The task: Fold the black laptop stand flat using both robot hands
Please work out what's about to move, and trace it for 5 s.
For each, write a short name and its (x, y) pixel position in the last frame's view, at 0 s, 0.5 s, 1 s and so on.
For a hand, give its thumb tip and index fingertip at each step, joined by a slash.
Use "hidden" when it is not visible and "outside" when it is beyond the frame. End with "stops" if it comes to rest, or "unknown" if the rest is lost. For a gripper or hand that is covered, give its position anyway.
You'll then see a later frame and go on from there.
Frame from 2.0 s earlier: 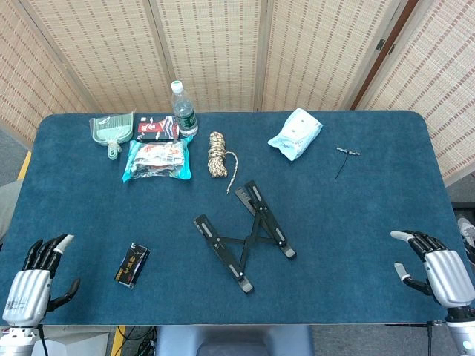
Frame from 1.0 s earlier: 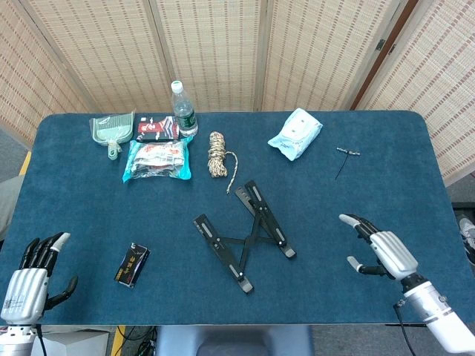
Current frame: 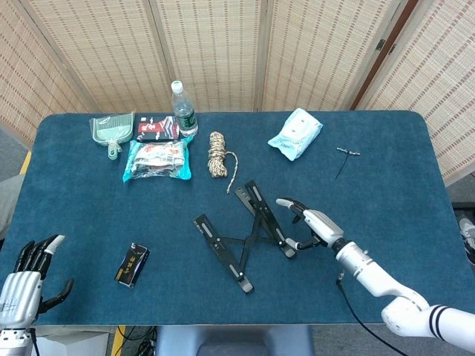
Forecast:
black folding laptop stand: (246, 235) (245, 238) (240, 247) (234, 257) (232, 262) (232, 263) (229, 267) (224, 277) stops
left robot hand: (71, 280)/(63, 237) (70, 280)/(62, 237) (69, 280)/(61, 237) (70, 281)/(63, 237) (74, 280)/(67, 237) (77, 280)/(71, 237) (84, 282)/(81, 239) (96, 282)/(100, 240) (105, 284)/(111, 244) stops
right robot hand: (287, 240)/(278, 201) (273, 248)/(266, 206) (264, 261)/(260, 216) (264, 269)/(261, 223) (278, 264)/(272, 218) (263, 254)/(254, 206) (252, 259)/(236, 209) (264, 287)/(238, 232) (282, 310)/(253, 253) (284, 314)/(254, 256) (272, 309)/(243, 252)

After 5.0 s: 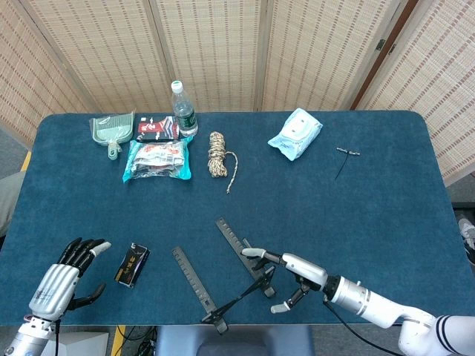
left robot hand: (104, 284)/(109, 244) (102, 284)/(106, 244) (102, 283)/(106, 243) (104, 284)/(110, 244) (115, 293)/(128, 256) (133, 308)/(157, 275) (142, 319)/(174, 290) (148, 329)/(186, 305) (154, 332)/(192, 309) (159, 331)/(197, 310) (165, 332)/(203, 314)
right robot hand: (272, 309)/(243, 252) (269, 305)/(243, 252) (269, 302)/(247, 253) (269, 301)/(248, 253) (267, 298)/(246, 249) (266, 292)/(247, 242) (266, 289)/(247, 238) (265, 288)/(246, 237) (266, 287)/(249, 236) (263, 285)/(246, 234) (260, 282)/(244, 232)

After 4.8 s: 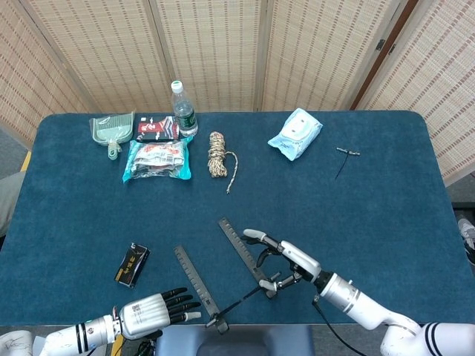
left robot hand: (162, 332)/(200, 314) (169, 332)/(209, 314) (173, 336)/(212, 319) (155, 308)/(190, 284) (140, 284)/(169, 253) (134, 275)/(157, 240) (138, 275)/(165, 242) (161, 274)/(192, 244) (177, 268)/(209, 241) (174, 266)/(204, 239) (179, 261)/(207, 232)
right robot hand: (260, 283)/(244, 232) (258, 282)/(243, 231) (257, 280)/(242, 230) (253, 271)/(241, 221) (248, 262)/(238, 212) (237, 249)/(228, 200) (247, 253)/(234, 198) (275, 258)/(260, 199) (278, 260)/(266, 200) (281, 263)/(268, 202) (283, 264)/(270, 202)

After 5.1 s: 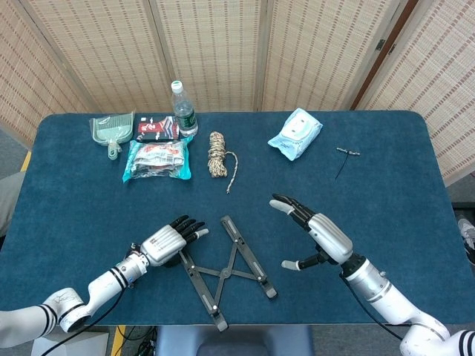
black folding laptop stand: (226, 273) (237, 272) (237, 272) (237, 272) (237, 272) (237, 272) (237, 272) (236, 273) (232, 275) (229, 276) (227, 276)
left robot hand: (180, 260)/(208, 231) (192, 255)/(220, 225) (192, 254)/(218, 223) (192, 255)/(219, 223) (192, 255)/(218, 224) (191, 256)/(217, 224) (192, 256)/(219, 225) (193, 256)/(219, 224) (195, 256)/(222, 223) (197, 256)/(224, 224) (198, 257)/(226, 226)
right robot hand: (283, 264)/(271, 202) (284, 269)/(263, 216) (293, 276)/(258, 243) (288, 279)/(252, 254) (285, 282)/(249, 259) (283, 283)/(247, 260) (279, 283)/(244, 259) (280, 280)/(244, 257) (267, 282)/(229, 259) (259, 281)/(222, 258) (252, 280)/(215, 257)

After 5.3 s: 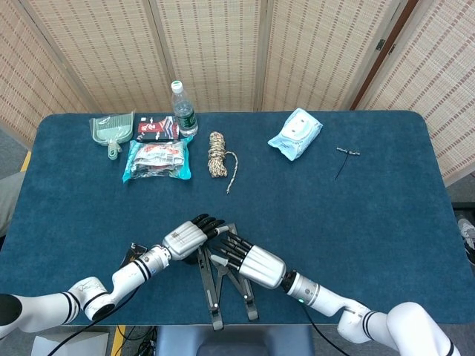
black folding laptop stand: (226, 276) (224, 276) (223, 275) (223, 275) (223, 275) (223, 275) (223, 275) (222, 275) (218, 274) (213, 271) (212, 265)
left robot hand: (199, 260)/(228, 228) (197, 257)/(227, 225) (189, 249)/(217, 211) (169, 234)/(186, 193) (157, 230)/(169, 188) (150, 228)/(161, 185) (147, 228)/(157, 185) stops
right robot hand: (249, 279)/(212, 257) (247, 277)/(210, 256) (249, 274)/(212, 253) (258, 283)/(211, 270) (257, 288)/(208, 286) (249, 287)/(202, 288) (246, 286)/(197, 287) (244, 285)/(196, 286) (238, 284)/(194, 283) (231, 280)/(193, 278) (226, 274)/(194, 271)

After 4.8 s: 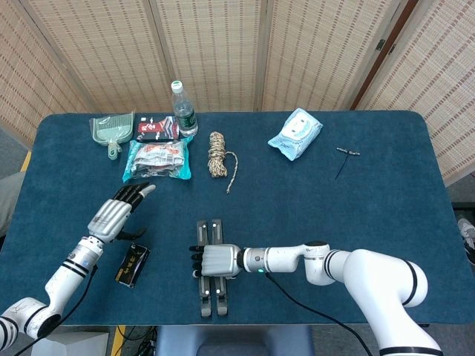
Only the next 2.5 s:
black folding laptop stand: (212, 268) (212, 260) (212, 255) stops
left robot hand: (145, 229)/(154, 187) (146, 229)/(155, 187) (145, 229)/(154, 186) (147, 228)/(157, 185) (134, 224)/(141, 179) (82, 230)/(79, 184)
right robot hand: (227, 277)/(194, 274) (223, 270)/(194, 266) (222, 264)/(192, 257) (225, 259)/(189, 251) (281, 229)/(248, 204) (367, 237)/(351, 196)

